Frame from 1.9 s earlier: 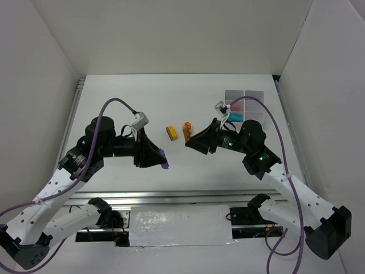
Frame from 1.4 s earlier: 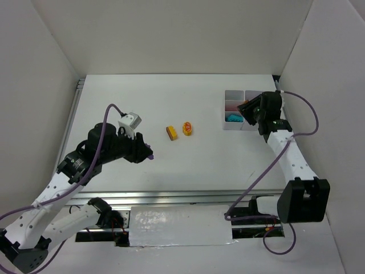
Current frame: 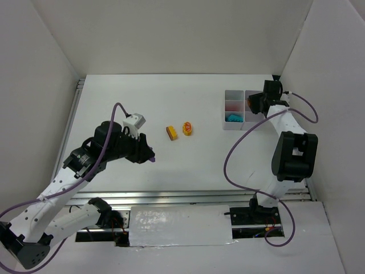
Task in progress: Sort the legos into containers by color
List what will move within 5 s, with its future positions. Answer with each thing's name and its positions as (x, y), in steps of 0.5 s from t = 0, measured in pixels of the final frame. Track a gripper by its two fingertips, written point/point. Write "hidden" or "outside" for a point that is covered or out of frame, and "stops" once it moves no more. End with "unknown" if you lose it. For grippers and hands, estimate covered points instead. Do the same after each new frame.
purple lego: (151, 155) (151, 154) (152, 152) (158, 150) (169, 147) (168, 147) (171, 143) (214, 108) (250, 94) (252, 93) (251, 97)
robot's left gripper: (148, 150)/(154, 154) (148, 150)/(155, 154) (148, 150)/(155, 153) (161, 146)/(165, 149) (170, 143)/(171, 146) (170, 145)/(170, 149) (164, 133)/(172, 139) (112, 135)/(133, 131) (116, 145)/(137, 144) (119, 144)/(139, 144) (120, 144)/(140, 144)
robot's right gripper: (250, 99)/(251, 106) (251, 104)/(252, 110) (250, 101)/(253, 112) (187, 123)/(193, 121) (173, 163)/(170, 153) (167, 156)/(166, 149) (167, 152)/(166, 148) (231, 94)/(235, 99) (249, 92)/(252, 98) (251, 88)/(254, 95) (253, 91)/(255, 98)

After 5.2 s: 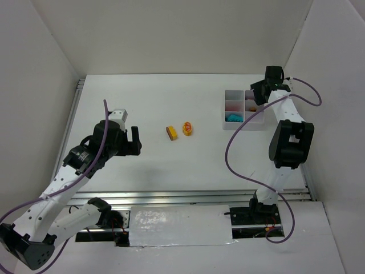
yellow oval lego with orange pattern: (187, 128) (187, 128) (187, 128) (187, 128) (192, 129) (205, 131) (253, 117) (256, 112) (255, 113) (254, 114) (253, 117)
robot's left gripper: (120, 144)/(141, 145) (119, 143)/(139, 143) (127, 142)/(146, 136) (120, 139)/(140, 135) (118, 144)/(138, 143) (118, 144)/(138, 143) (118, 144)/(138, 143) (119, 145)/(139, 144) stops
robot's right gripper: (252, 90)/(256, 100) (245, 87)/(253, 104) (190, 115)/(207, 119) (181, 124)/(196, 124) (185, 128)/(193, 128) (202, 124)/(211, 126) (257, 109)/(263, 116) (259, 107)/(262, 115) (259, 107)/(261, 116) (258, 110)/(260, 119) (257, 110)/(260, 122)

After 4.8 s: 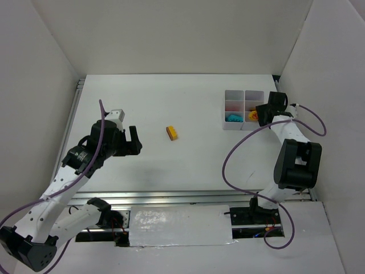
yellow lego brick: (173, 132) (173, 132) (173, 132) (173, 132) (173, 132) (173, 132) (173, 132) (173, 133) (174, 136) (169, 139) (163, 140)
brown lego plate: (169, 134) (169, 134) (169, 134) (169, 134) (169, 134) (169, 134) (169, 134) (170, 134) (171, 137) (166, 140) (163, 141)
robot's left gripper: (121, 145)/(141, 145) (121, 145)/(141, 145) (115, 144)/(136, 142) (105, 145)/(126, 140) (103, 145)/(124, 139) (103, 145)/(124, 139) (103, 145)/(124, 139) (103, 145)/(123, 139) (104, 145)/(124, 139) (130, 140)/(147, 135) (161, 138)/(168, 134)
robot's right gripper: (258, 110)/(260, 119) (257, 109)/(260, 122) (225, 94)/(238, 108) (177, 110)/(195, 112) (161, 124)/(178, 121) (159, 131)/(176, 127) (159, 131)/(176, 127) (159, 125)/(176, 119) (171, 137)/(176, 135) (168, 148)/(174, 146) (163, 145)/(170, 143)

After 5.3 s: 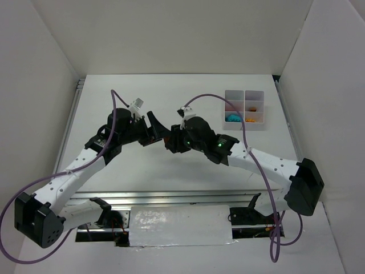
yellow lego brick: hidden (171, 136) (171, 139) hidden (174, 152) (174, 151) (175, 150) (178, 150) (178, 149) (176, 149) (173, 150)
brown lego plate: (167, 140) (168, 137) hidden hidden (170, 152) (169, 151) (171, 151) (175, 152) (175, 152) (173, 152) (170, 152)
robot's left gripper: (162, 138)/(172, 133) (159, 140)/(170, 135) (163, 138)/(168, 136) (169, 139)/(174, 139) (175, 147)/(175, 150) (175, 146)/(175, 149) (175, 145)/(175, 149) (174, 146)/(175, 151) (174, 147)/(174, 151) (173, 147)/(173, 151) (171, 146)/(171, 149)
robot's right gripper: (166, 144)/(172, 143) (165, 143)/(172, 141) (161, 145)/(167, 143) (163, 146)/(174, 140) (173, 156)/(174, 149) (170, 159)/(170, 152) (171, 157)/(171, 153) (179, 155)/(179, 151) (183, 152)/(182, 148) (180, 153)/(179, 149) (173, 157)/(173, 153)

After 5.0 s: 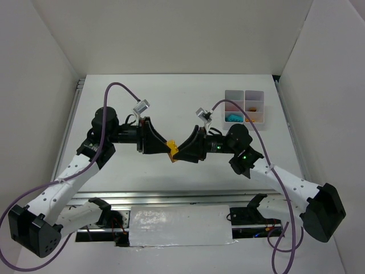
yellow lego brick: (173, 150) (174, 150) (172, 155) (171, 155) (174, 151) (176, 148) (176, 149) (186, 142) (211, 117) hidden hidden
brown lego plate: (170, 152) (171, 152) (168, 158) (167, 157) (169, 152) (171, 148) (171, 149) (166, 146) (156, 131) (141, 150) (138, 151)
robot's left gripper: (171, 146)/(171, 149) (171, 145)/(171, 150) (169, 151)/(168, 156) (169, 151)/(169, 156) (170, 142)/(171, 150) (172, 141)/(172, 147) (171, 142)/(171, 147) (169, 143)/(168, 148) (153, 126)/(158, 129) (136, 146)/(143, 147) (133, 145)/(140, 145)
robot's right gripper: (173, 157)/(173, 153) (170, 165)/(172, 154) (173, 165)/(173, 154) (170, 164)/(170, 159) (172, 159)/(173, 154) (172, 155)/(172, 149) (172, 154)/(172, 149) (180, 155)/(180, 149) (207, 120)/(213, 120) (248, 120)/(253, 125) (249, 118)/(254, 123)

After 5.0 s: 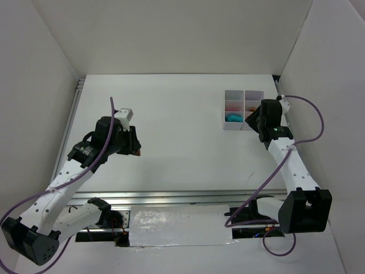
brown lego plate: (137, 151) (137, 151) (137, 151) (137, 151) (138, 151) (138, 151) (138, 151) (139, 151) (145, 148) (166, 141) (169, 144)
robot's left gripper: (133, 145)/(140, 145) (132, 144)/(140, 145) (132, 144)/(140, 145) (132, 144)/(139, 145) (132, 144)/(139, 145) (133, 144)/(140, 145) (133, 144)/(140, 145) (133, 145)/(141, 146) (137, 144)/(144, 145) (165, 135)/(167, 137) (169, 140)/(170, 142)
robot's right gripper: (249, 118)/(254, 123) (247, 119)/(252, 124) (246, 120)/(251, 125) (249, 118)/(254, 123) (256, 114)/(258, 120) (252, 109)/(254, 115) (252, 112)/(253, 118) (251, 111)/(253, 121) (239, 100)/(247, 116) (176, 160)/(177, 149) (168, 157)/(167, 148)

